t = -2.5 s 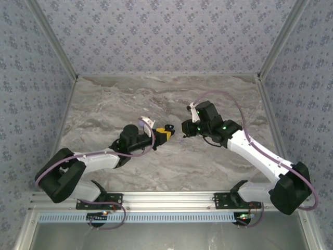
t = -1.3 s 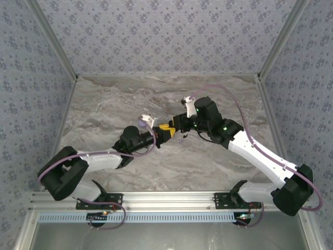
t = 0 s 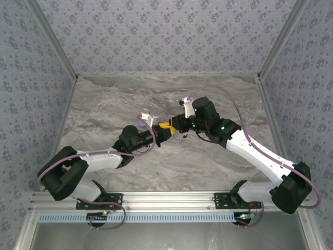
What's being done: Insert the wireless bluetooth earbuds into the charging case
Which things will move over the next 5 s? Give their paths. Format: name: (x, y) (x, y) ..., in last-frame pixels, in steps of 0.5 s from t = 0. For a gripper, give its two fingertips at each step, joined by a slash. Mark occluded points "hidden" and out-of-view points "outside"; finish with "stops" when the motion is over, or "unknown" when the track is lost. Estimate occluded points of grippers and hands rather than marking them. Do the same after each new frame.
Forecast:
robot's right gripper: (172, 120)/(174, 119) (172, 120)/(174, 119) (174, 121)/(176, 120) (174, 122)/(176, 121) (172, 124)/(176, 122) (171, 124)/(176, 122) (170, 123)/(177, 121) (171, 124)/(178, 121) (169, 123)/(176, 121) (167, 124)/(174, 122) (166, 125)/(174, 123)

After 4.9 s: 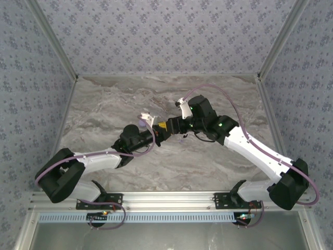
robot's left gripper: (172, 125)/(173, 126) (166, 124)/(167, 126) (160, 128)/(162, 130) stops
robot's right gripper: (166, 125)/(174, 123) (181, 116)/(190, 115) (190, 126)/(194, 126) (187, 131)/(188, 131) (184, 130)/(186, 130) (185, 133)/(187, 133) (189, 137)/(191, 137) (188, 141)/(190, 140) (186, 137)/(190, 137) (183, 139)/(188, 138) (185, 139)/(188, 138)

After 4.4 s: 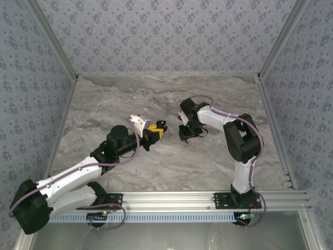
black charging case: (162, 126) (162, 126) (162, 127) (162, 127) (162, 127) (162, 126) (166, 127) (168, 125) (169, 121) (169, 118) (169, 117)
black earbud: (164, 127) (165, 128) (165, 128) (165, 128) (165, 128) (165, 127) (169, 128) (171, 126) (172, 121) (172, 118) (171, 117)
black earbud: (186, 141) (187, 141) (187, 141) (187, 141) (187, 141) (190, 140) (189, 126) (184, 118) (176, 115) (172, 113) (170, 113)
robot's left gripper: (160, 128)/(161, 130) (160, 129)/(162, 130) (160, 129)/(162, 130) (160, 129)/(162, 130) (160, 129)/(162, 130) (160, 128)/(162, 130) (164, 129)/(166, 130) (166, 127)/(168, 128) (168, 123)/(169, 124) (167, 120)/(169, 121) (167, 119)/(169, 120)
robot's right gripper: (183, 139)/(188, 138) (185, 139)/(188, 139) (185, 139)/(189, 138) (185, 139)/(189, 138) (186, 139)/(188, 138) (189, 138)/(191, 138) (189, 123)/(191, 124) (183, 114)/(185, 114) (175, 111)/(177, 111) (172, 109)/(173, 109) (170, 110)/(172, 110)

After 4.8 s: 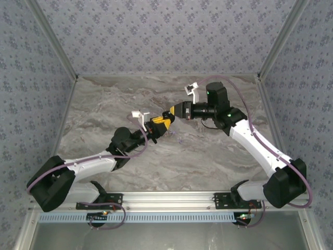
black charging case: (169, 117) (169, 117) (169, 117) (169, 116) (168, 116) (168, 116) (168, 117) (169, 121) (174, 123) stops
black earbud: (171, 117) (171, 117) (171, 117) (171, 117) (171, 117) (170, 117) (170, 118) (172, 122) (176, 124) stops
black earbud: (171, 113) (170, 112) (169, 112) (168, 112) (168, 113) (168, 115) (167, 117) (168, 122) (172, 123) stops
robot's left gripper: (167, 119)/(169, 120) (167, 119)/(169, 120) (167, 119)/(169, 120) (167, 119)/(169, 120) (167, 118)/(168, 119) (166, 118)/(168, 119) (166, 119)/(167, 120) (168, 125)/(169, 126) (172, 125)/(173, 127) stops
robot's right gripper: (171, 110)/(172, 110) (169, 107)/(170, 107) (168, 107)/(170, 107) (168, 108)/(170, 108) (168, 111)/(170, 110) (168, 112)/(171, 112) (170, 113)/(175, 112) (184, 111)/(187, 111) (184, 118)/(186, 118) (179, 119)/(180, 119) (178, 119)/(179, 119)

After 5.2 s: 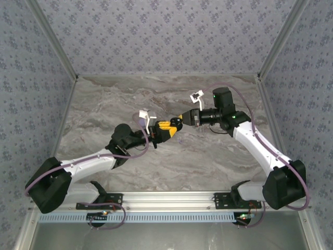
black charging case: (176, 124) (176, 125) (172, 116) (166, 109) (168, 111) (170, 112) stops
robot's left gripper: (174, 126)/(175, 128) (174, 125)/(175, 127) (170, 118)/(172, 119) (164, 111)/(166, 111) (168, 112)/(170, 111) (169, 113)/(171, 112) (170, 112)/(173, 112) (164, 113)/(173, 112) (148, 103)/(160, 104) (135, 114)/(148, 115) (136, 120)/(149, 121)
robot's right gripper: (178, 119)/(179, 119) (179, 119)/(180, 119) (196, 117)/(199, 117) (201, 123)/(205, 124) (202, 128)/(205, 128) (202, 129)/(206, 130) (202, 130)/(206, 131) (203, 131)/(206, 132) (203, 132)/(207, 133) stops

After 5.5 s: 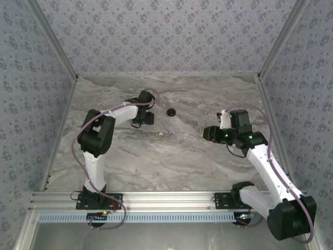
purple charging case: (143, 122) (144, 123) (152, 134) (163, 143) (165, 146) stops
robot's left gripper: (139, 121)/(149, 121) (141, 122)/(148, 122) (148, 131)/(155, 131) (160, 140)/(167, 140) (162, 144)/(171, 145) (157, 141)/(170, 142) (135, 139)/(149, 136) (142, 144)/(150, 140) (153, 145)/(160, 143) (157, 145)/(163, 143) (159, 146)/(165, 144)
robot's right gripper: (203, 133)/(208, 135) (203, 134)/(208, 135) (202, 137)/(207, 138) (200, 138)/(205, 139) (199, 140)/(204, 141) (196, 142)/(202, 143) (183, 144)/(190, 145) (174, 143)/(179, 144) (170, 143)/(174, 144) stops

